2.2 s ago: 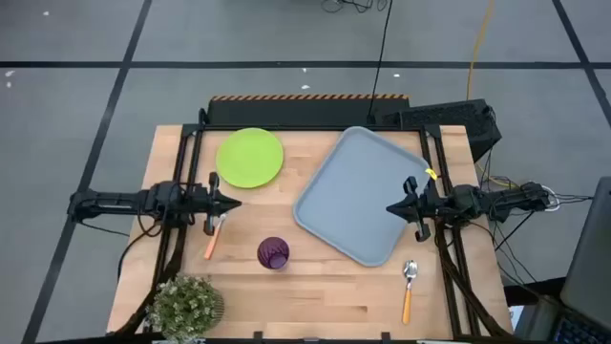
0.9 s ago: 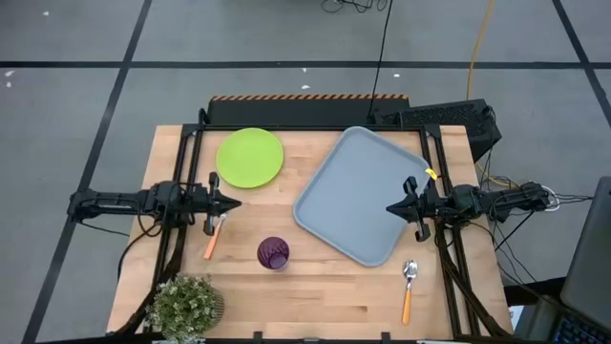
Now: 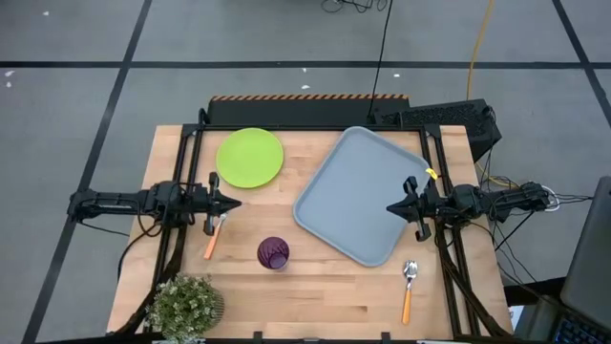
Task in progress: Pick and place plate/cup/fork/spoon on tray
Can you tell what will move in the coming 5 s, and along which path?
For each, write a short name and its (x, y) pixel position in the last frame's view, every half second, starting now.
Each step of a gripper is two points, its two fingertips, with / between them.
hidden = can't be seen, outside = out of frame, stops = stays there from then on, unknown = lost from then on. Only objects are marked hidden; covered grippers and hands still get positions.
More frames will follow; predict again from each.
robot's left gripper: (242, 204)/(241, 205) (242, 204)/(241, 205) (242, 204)/(241, 205) (239, 199)/(238, 200) (238, 197)/(237, 198) (240, 187)/(240, 188) (241, 178)/(241, 179) (269, 175)/(269, 176) (292, 174)/(292, 175) (301, 180)/(302, 181) (307, 186)/(307, 187)
robot's right gripper: (388, 210)/(388, 210) (394, 205)/(394, 205) (394, 205)/(394, 205) (394, 205)/(394, 205) (394, 204)/(394, 204) (393, 200)/(393, 200) (400, 195)/(400, 195) stops

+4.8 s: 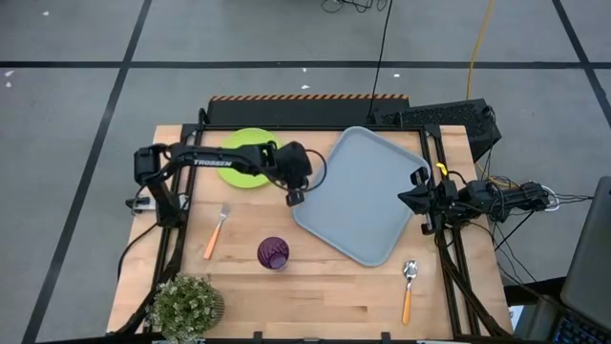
robot's left gripper: (307, 182)/(307, 184) (305, 193)/(305, 195) (304, 192)/(304, 193) (301, 191)/(303, 199) (300, 191)/(303, 200) (299, 192)/(301, 197) (299, 190)/(299, 191) (294, 186)/(294, 186) (292, 183)/(292, 183) (290, 183)/(289, 183) (289, 177)/(291, 181)

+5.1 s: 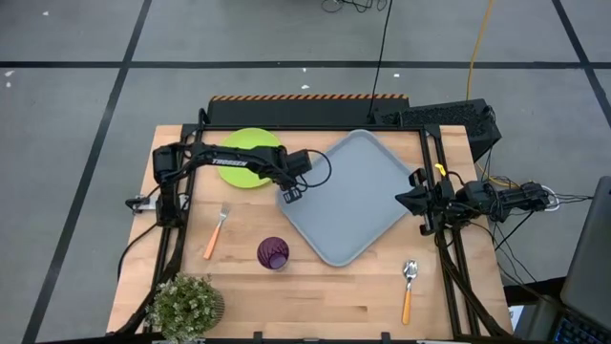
blue-grey tray: (349, 198) (349, 198) (349, 198) (348, 205) (345, 213) (343, 210) (340, 214) (339, 215) (336, 216) (333, 218) (330, 219)
purple cup: (273, 253) (273, 253) (273, 253) (273, 253) (272, 254) (268, 256) (261, 260) (260, 261) (257, 263) (254, 265) (252, 268)

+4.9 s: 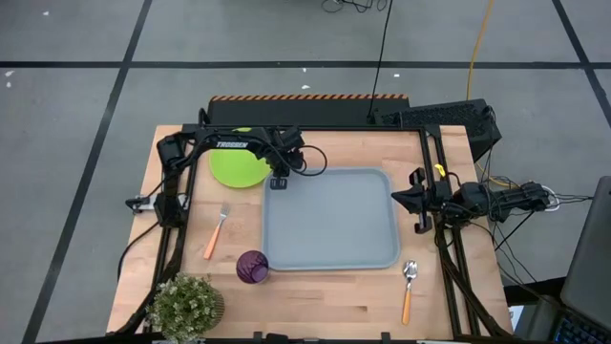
robot's left gripper: (286, 172)/(285, 175) (286, 161)/(285, 172) (297, 159)/(297, 172) (308, 138)/(308, 156) (293, 145)/(293, 162) (270, 147)/(272, 164) (260, 137)/(265, 153) (255, 125)/(261, 141) stops
robot's right gripper: (392, 197)/(392, 197) (392, 197)/(392, 197) (392, 196)/(392, 196) (397, 182)/(397, 182) (388, 179)/(389, 178) (390, 205)/(391, 204) (390, 219)/(395, 217) (387, 218)/(397, 215) (383, 224)/(391, 222) (376, 226)/(384, 225) (385, 226)/(393, 224)

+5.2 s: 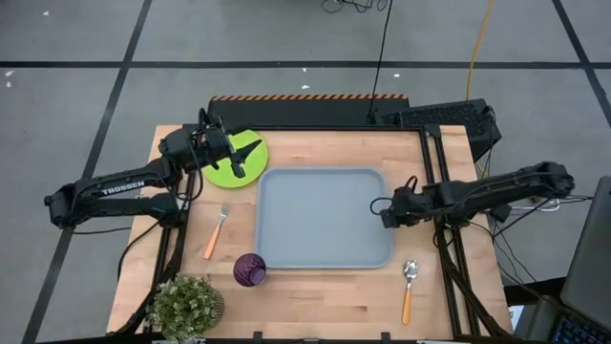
robot's left gripper: (255, 125)/(261, 140) (253, 122)/(260, 137) (249, 118)/(258, 132) (226, 115)/(237, 123) (245, 135)/(254, 145) (248, 127)/(257, 138) (251, 108)/(261, 119) (253, 98)/(263, 109) (255, 98)/(266, 110) (256, 105)/(266, 116) (259, 107)/(267, 120)
robot's right gripper: (385, 223)/(392, 222) (364, 184)/(367, 180) (364, 186)/(367, 184) (360, 185)/(363, 180) (372, 217)/(375, 214) (394, 245)/(399, 245) (382, 253)/(387, 254) (387, 213)/(379, 207) (387, 212)/(390, 198) (366, 154)/(376, 148) (335, 175)/(341, 169)

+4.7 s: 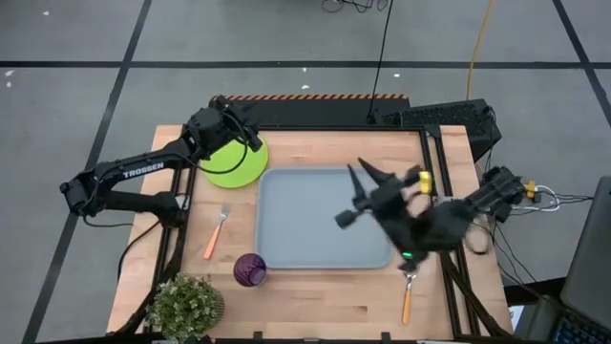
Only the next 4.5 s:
robot's left gripper: (256, 104)/(266, 116) (260, 112)/(268, 124) (259, 121)/(266, 133) (262, 117)/(269, 130) (263, 122)/(270, 135) (262, 129)/(268, 142) (263, 133)/(269, 146) stops
robot's right gripper: (359, 160)/(367, 155) (299, 208)/(301, 200) (332, 262)/(336, 259) (357, 297)/(363, 297) (401, 307)/(407, 306) (403, 306)/(408, 305) (407, 301)/(416, 300) (399, 300)/(410, 298) (405, 301)/(406, 301) (419, 296)/(419, 296)

